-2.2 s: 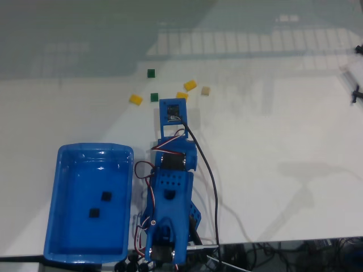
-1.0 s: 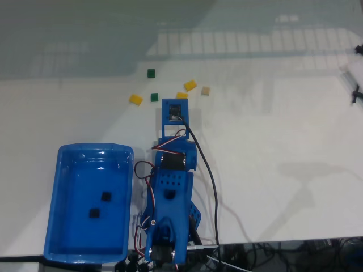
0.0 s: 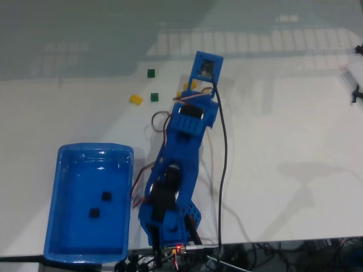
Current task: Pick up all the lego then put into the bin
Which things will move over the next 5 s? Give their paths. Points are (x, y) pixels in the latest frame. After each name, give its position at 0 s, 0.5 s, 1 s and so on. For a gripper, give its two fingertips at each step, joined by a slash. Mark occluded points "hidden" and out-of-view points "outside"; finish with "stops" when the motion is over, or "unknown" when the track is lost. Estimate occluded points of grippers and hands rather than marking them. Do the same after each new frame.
beige lego brick: (205, 91) hidden hidden hidden hidden hidden hidden hidden (79, 206) stops
gripper: (207, 104)/(188, 98) (218, 98)/(201, 92) (216, 94)/(200, 88) (217, 91)/(206, 87) (215, 85)/(212, 83) (127, 89)/(122, 89) (89, 179)/(79, 187) (93, 145)/(66, 156) (181, 79)/(158, 67) (200, 85)/(178, 71) (202, 86)/(186, 72)

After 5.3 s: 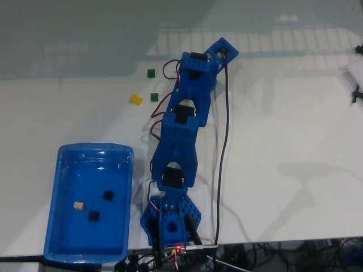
yellow lego brick: hidden hidden hidden hidden hidden (115, 200) (115, 218) stops
gripper: (202, 88)/(190, 75) (197, 89)/(187, 79) (194, 89)/(191, 86) (152, 34)/(148, 31) (94, 158)/(89, 161) (107, 177)/(91, 192) (105, 93)/(73, 91) (184, 94)/(159, 80) (190, 103)/(167, 92) (192, 103)/(170, 92) (193, 101)/(178, 94)

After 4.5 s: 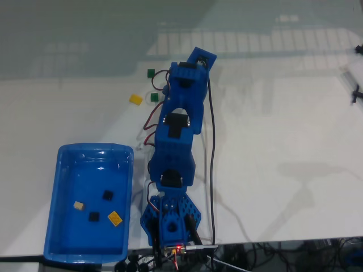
gripper: (192, 103)/(170, 92) (193, 101)/(178, 94) (193, 100)/(186, 97) (131, 76)/(122, 73) (96, 188)/(88, 195) (95, 167)/(65, 183) (159, 81)/(132, 71) (174, 94)/(152, 87) (172, 100)/(151, 93) (169, 99)/(150, 94) (166, 97)/(162, 96)

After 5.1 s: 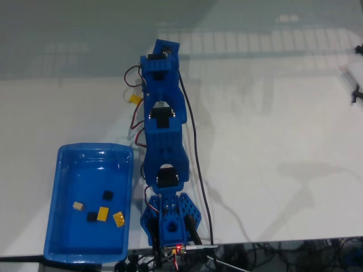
yellow lego brick: (136, 100) hidden (136, 100) (136, 100) (136, 100) hidden hidden hidden hidden hidden (89, 204)
gripper: (166, 96)/(162, 95) (119, 71)/(115, 70) (94, 183)/(89, 188) (90, 163)/(62, 181) (135, 90)/(108, 73) (141, 103)/(122, 87) (146, 104)/(130, 89) (147, 105)/(132, 93) (146, 104)/(140, 99) (103, 62)/(95, 57) (82, 186)/(74, 192)

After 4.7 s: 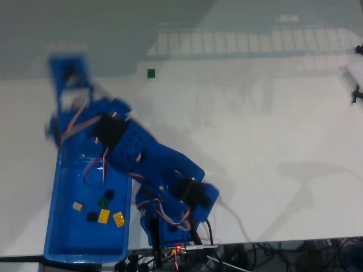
black lego brick: (92, 216) (92, 216) (87, 231) stops
gripper: (67, 114)/(57, 114) (86, 189)/(71, 200) (80, 160)/(45, 174) (141, 70)/(112, 50) (156, 72)/(132, 55) (159, 69)/(138, 61) (163, 70)/(144, 67) (168, 71)/(151, 69) (167, 73)/(155, 71) (163, 69)/(159, 69) (78, 86)/(73, 86)

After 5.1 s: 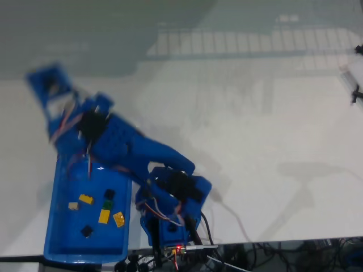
green lego brick: hidden (99, 192) (95, 202) (93, 209) stops
gripper: (70, 123)/(65, 124) (95, 180)/(85, 188) (90, 112)/(84, 112) (158, 111)/(158, 111) (169, 136)/(169, 136) (172, 149)/(172, 149) stops

